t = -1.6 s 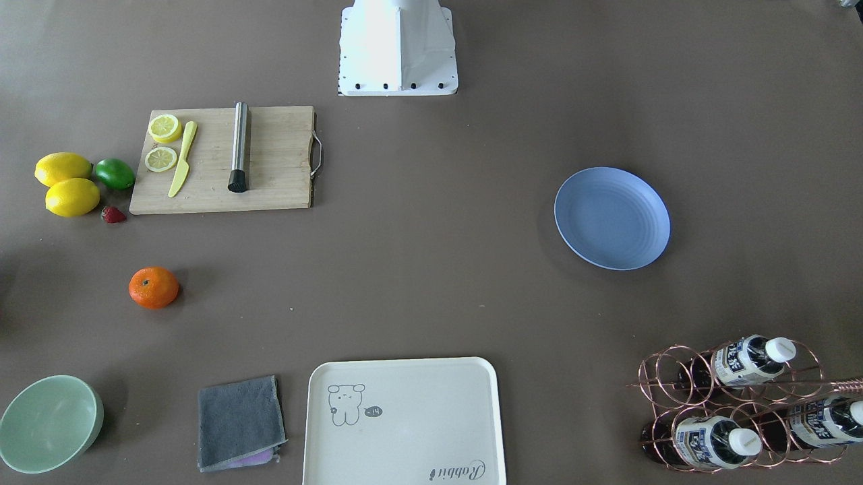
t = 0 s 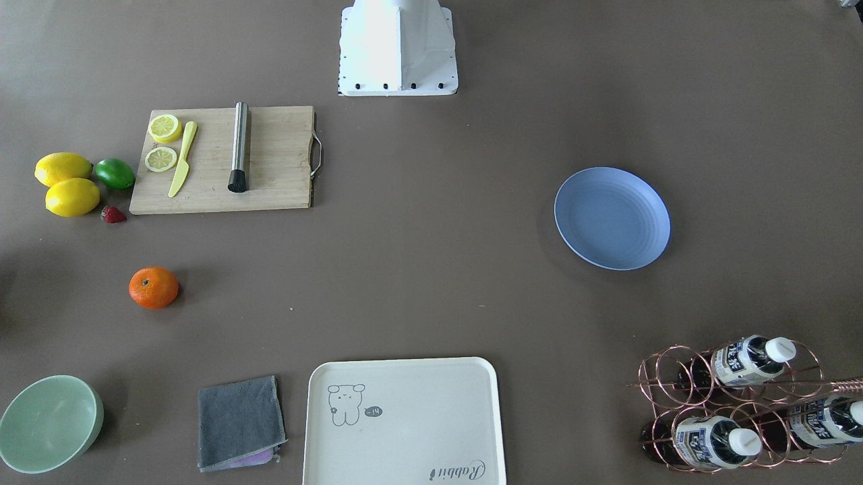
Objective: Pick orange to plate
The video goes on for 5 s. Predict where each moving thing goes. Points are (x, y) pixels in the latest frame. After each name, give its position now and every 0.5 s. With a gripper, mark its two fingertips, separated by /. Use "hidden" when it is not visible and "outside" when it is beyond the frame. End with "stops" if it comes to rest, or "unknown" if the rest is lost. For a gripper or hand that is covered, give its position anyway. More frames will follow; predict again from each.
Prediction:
blue plate: (612, 218) (612, 218) (612, 218) (612, 218) (612, 218) (612, 218) (610, 216) (608, 214) (604, 213) (579, 213) (528, 224)
robot's left gripper: outside outside outside outside (843, 202)/(800, 191) (738, 217)/(700, 208) (693, 222)/(658, 213) (677, 225)/(645, 217) (657, 222)/(655, 222) (630, 224)/(628, 223) (524, 228)/(522, 228)
robot's right gripper: outside outside outside outside outside (21, 225)/outside stops

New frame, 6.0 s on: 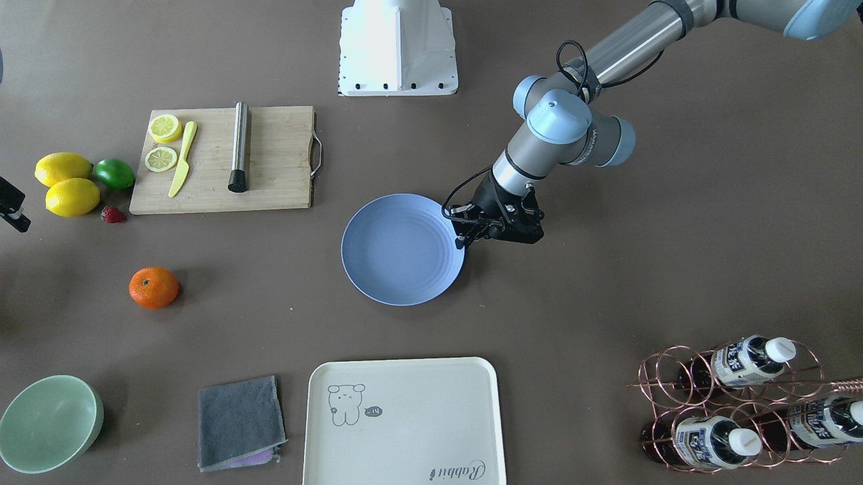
orange: (154, 287) (154, 287) (154, 287) (154, 287) (154, 287) (154, 287) (154, 287) (169, 287) (192, 286) (271, 267) (350, 248)
robot's left gripper: (463, 247)/(460, 247) (501, 251)/(471, 248) (648, 259)/(607, 252) (849, 252)/(797, 237) outside outside outside stops
robot's right gripper: (26, 228)/outside (32, 230)/outside (86, 245)/(29, 254) (123, 255)/(67, 262) (156, 271)/(100, 275) (175, 284)/(121, 287) (178, 289)/(125, 292) (184, 287)/(136, 290) (218, 286)/(178, 290) (325, 270)/(286, 266) (398, 252)/(361, 246)

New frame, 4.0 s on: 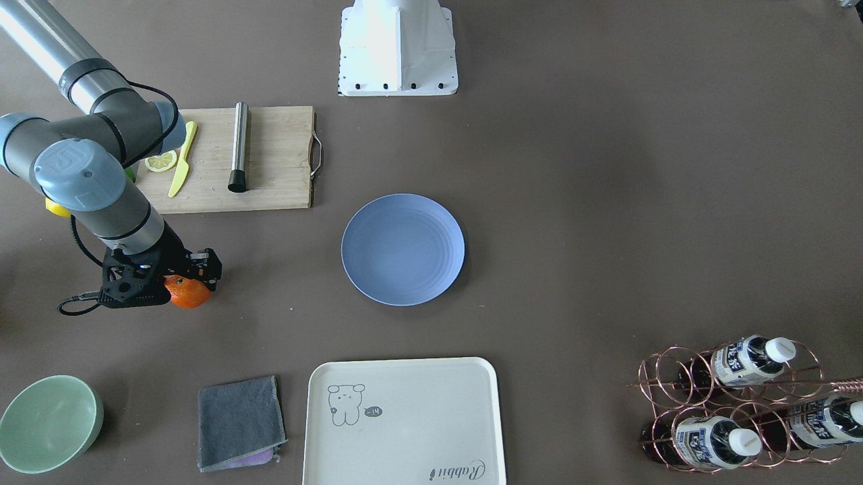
orange: (187, 287) (267, 268) (346, 249) (393, 237) (401, 234) stops
robot's right gripper: (213, 287)/(173, 290) (319, 271)/(280, 268) (396, 253)/(359, 248) (415, 238)/(379, 233) (424, 236)/(384, 230) (423, 250)/(374, 245) (337, 292)/(282, 292) (161, 300)/(97, 310) outside outside outside

